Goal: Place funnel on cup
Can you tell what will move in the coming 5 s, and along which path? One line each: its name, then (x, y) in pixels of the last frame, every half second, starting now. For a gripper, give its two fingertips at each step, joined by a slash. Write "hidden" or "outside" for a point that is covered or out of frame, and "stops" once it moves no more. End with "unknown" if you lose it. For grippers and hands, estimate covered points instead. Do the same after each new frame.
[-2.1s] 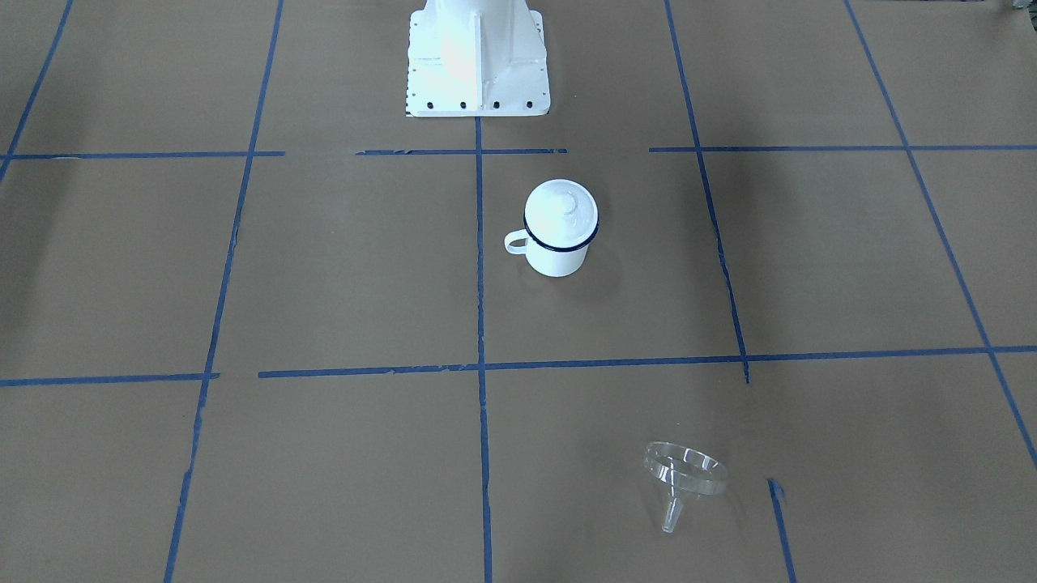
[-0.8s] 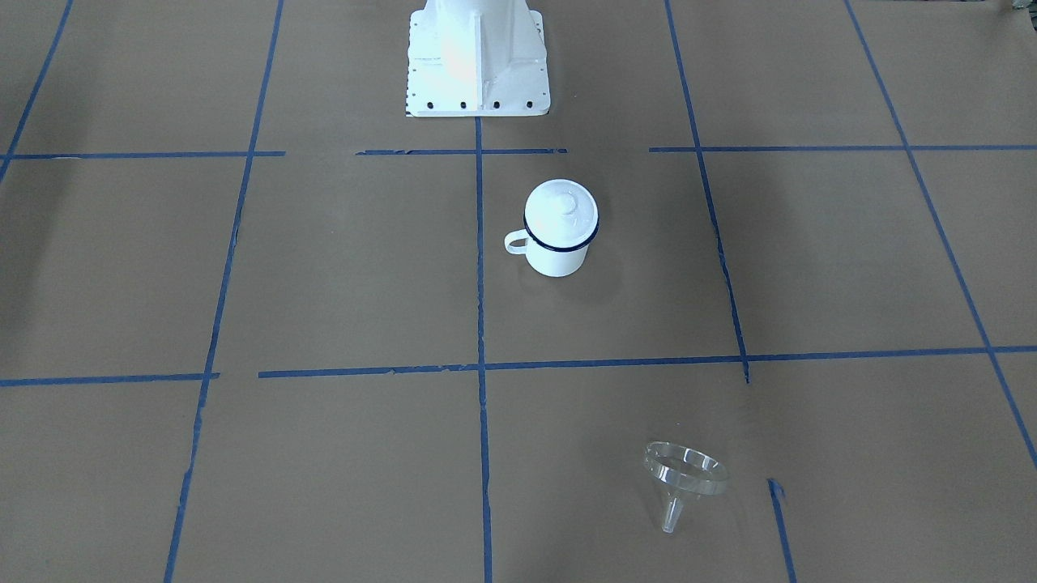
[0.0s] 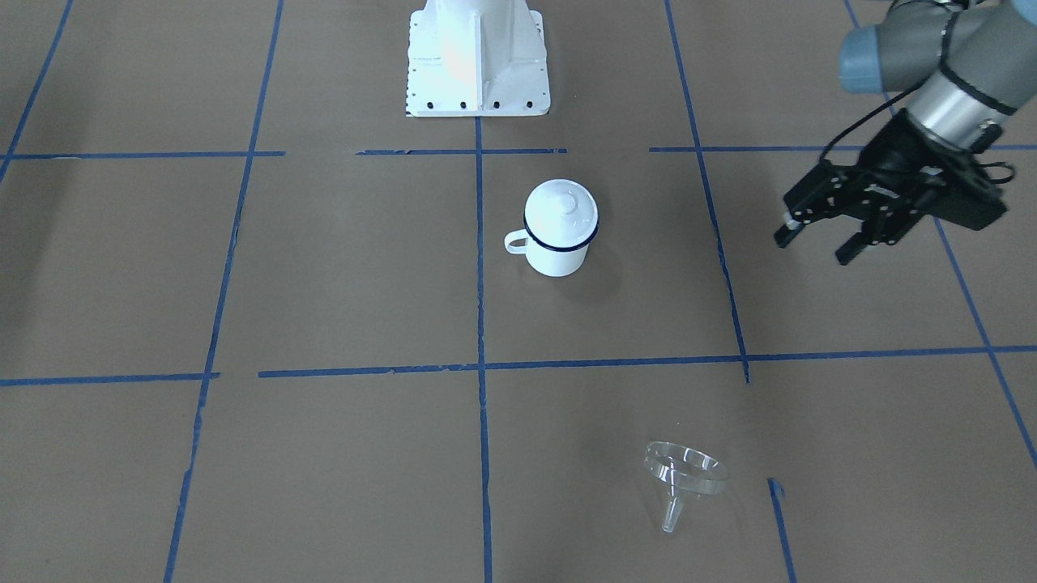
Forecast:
white cup lid: (561, 211) (561, 211) (561, 211) (561, 211) (561, 211) (561, 211) (561, 210) (561, 208) (562, 205) (607, 197) (662, 196)
robot's left gripper: (839, 261)/(781, 244) (658, 237)/(598, 238) (611, 215)/(553, 221) (602, 206)/(545, 212) (597, 207)/(540, 215) (591, 209)/(541, 216) (588, 208)/(540, 214) (587, 205)/(546, 211) (577, 201)/(556, 204) (609, 188)/(586, 189) (689, 184)/(666, 185)

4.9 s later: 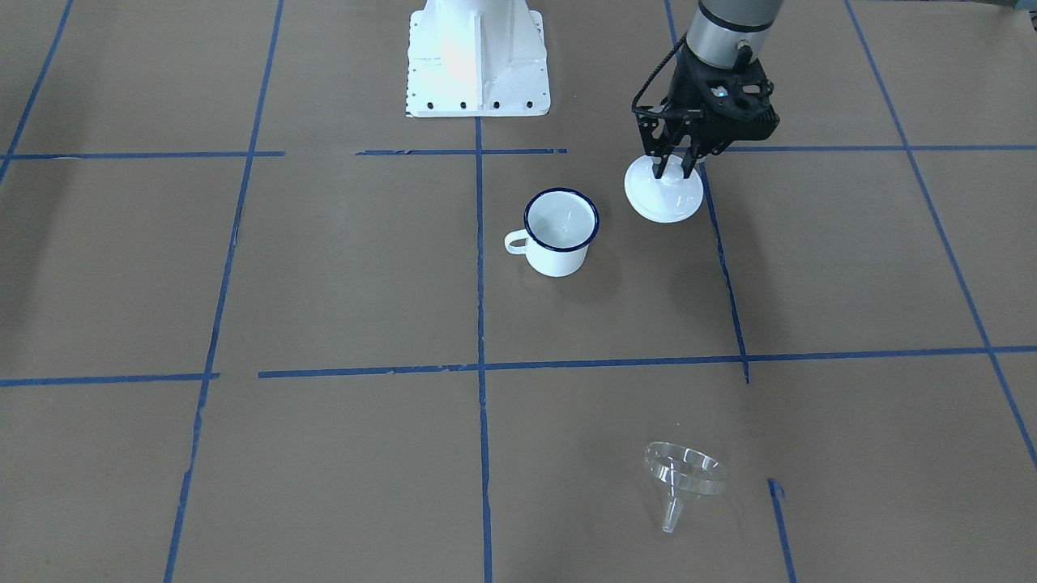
white cup lid: (663, 188) (660, 224) (657, 248) stops
robot's left gripper: (680, 178)/(656, 178) (682, 227)/(661, 228) (672, 241)/(653, 243) (673, 241)/(646, 244) (679, 228)/(627, 234) (676, 252)/(637, 269) (677, 363)/(667, 393) (685, 433)/(687, 469) (699, 465)/(704, 504) (693, 482)/(696, 504) (703, 502)/(703, 504)

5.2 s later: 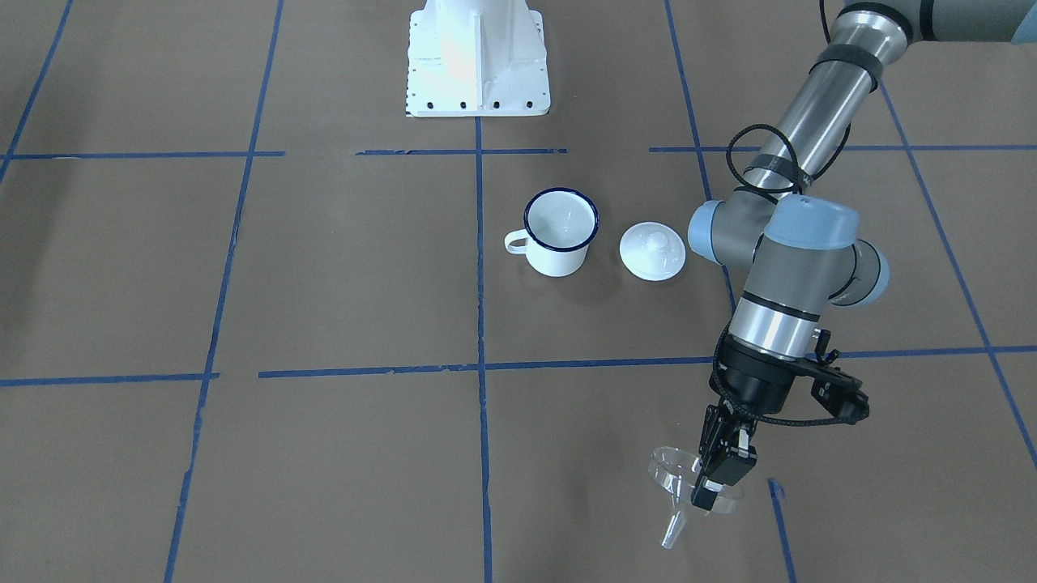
clear plastic funnel: (690, 487) (645, 370) (600, 253) (577, 168) (568, 175) (564, 195) (562, 209) stops
robot's left gripper: (700, 503)/(700, 504) (639, 419)/(639, 421) (592, 276)/(591, 278) (539, 186)/(537, 188) (535, 200)/(533, 202) (539, 220)/(537, 221) (533, 235)/(531, 236) (537, 235)/(535, 237) (548, 228)/(530, 240) (606, 201)/(547, 218) (844, 241)/(770, 237)

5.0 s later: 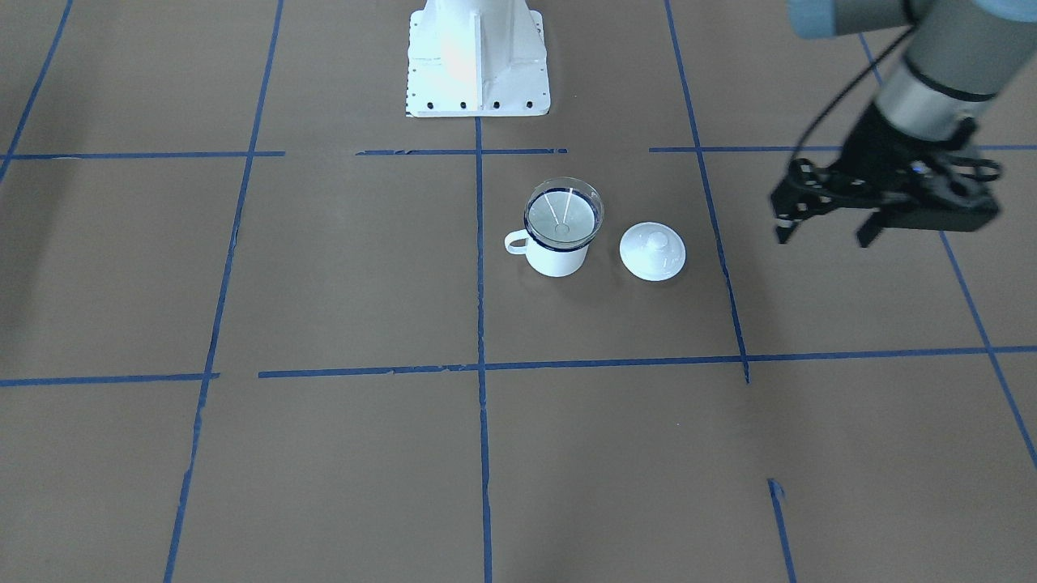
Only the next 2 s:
robot's left gripper: (865, 242)/(790, 238) outside outside outside outside

